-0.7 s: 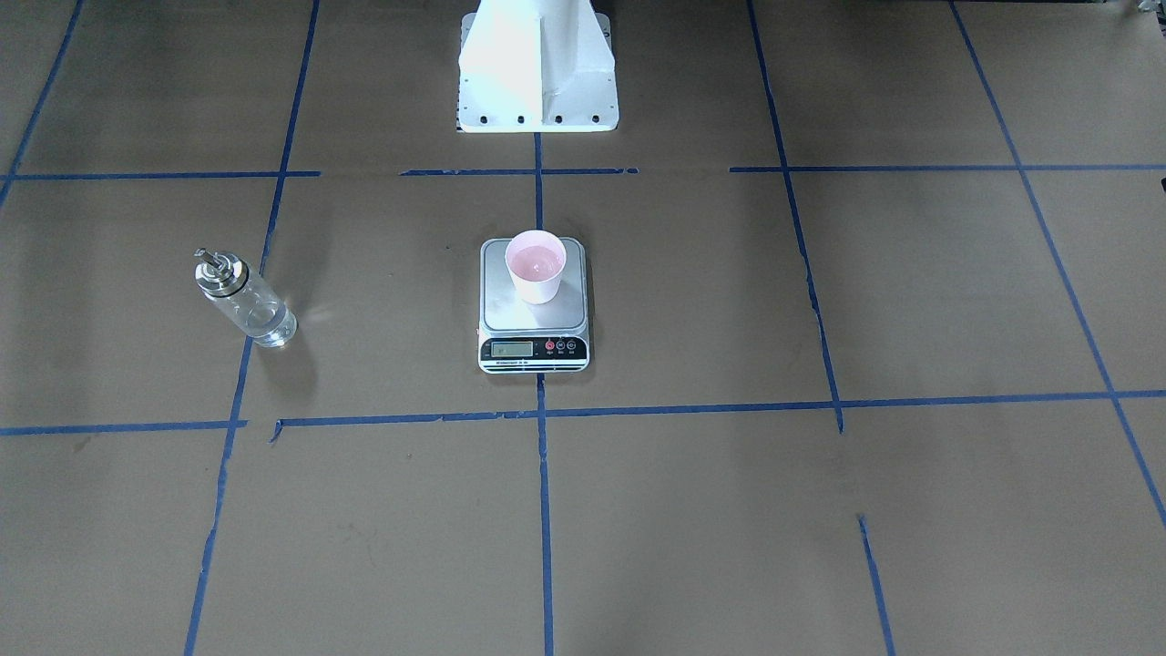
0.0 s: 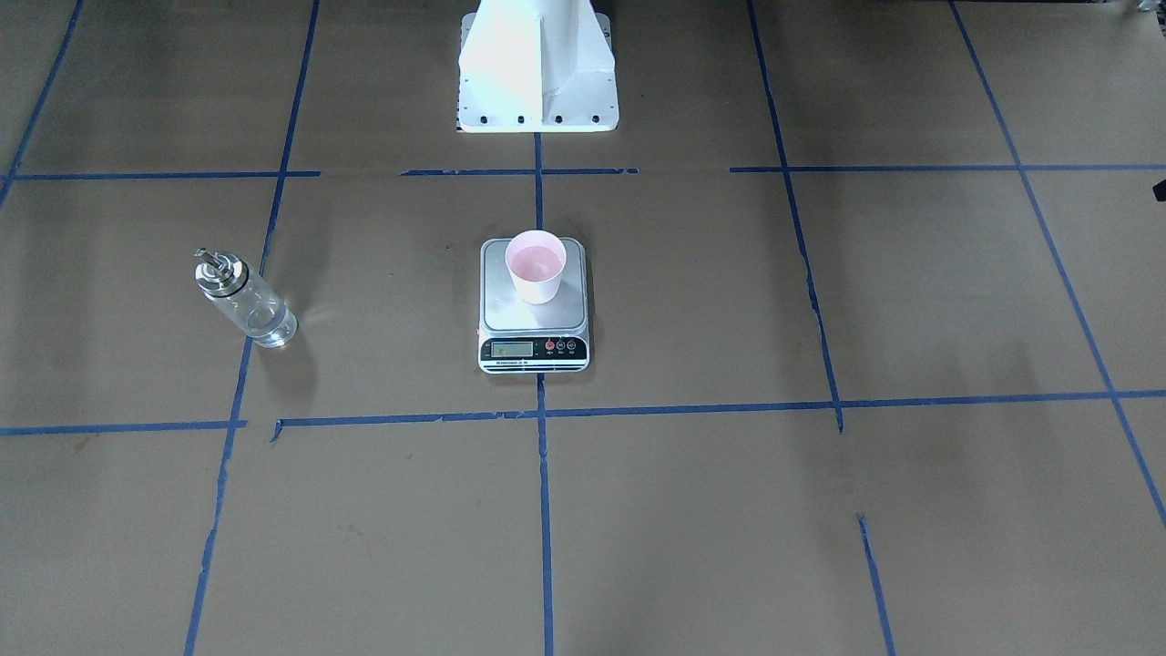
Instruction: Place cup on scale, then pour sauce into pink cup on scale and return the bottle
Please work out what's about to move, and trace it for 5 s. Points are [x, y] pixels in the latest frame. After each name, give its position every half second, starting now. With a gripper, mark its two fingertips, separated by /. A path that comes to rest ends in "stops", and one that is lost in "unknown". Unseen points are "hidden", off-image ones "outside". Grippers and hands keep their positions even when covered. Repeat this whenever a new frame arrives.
robot's left gripper: outside/[1162, 196] outside outside outside outside outside outside outside outside outside outside

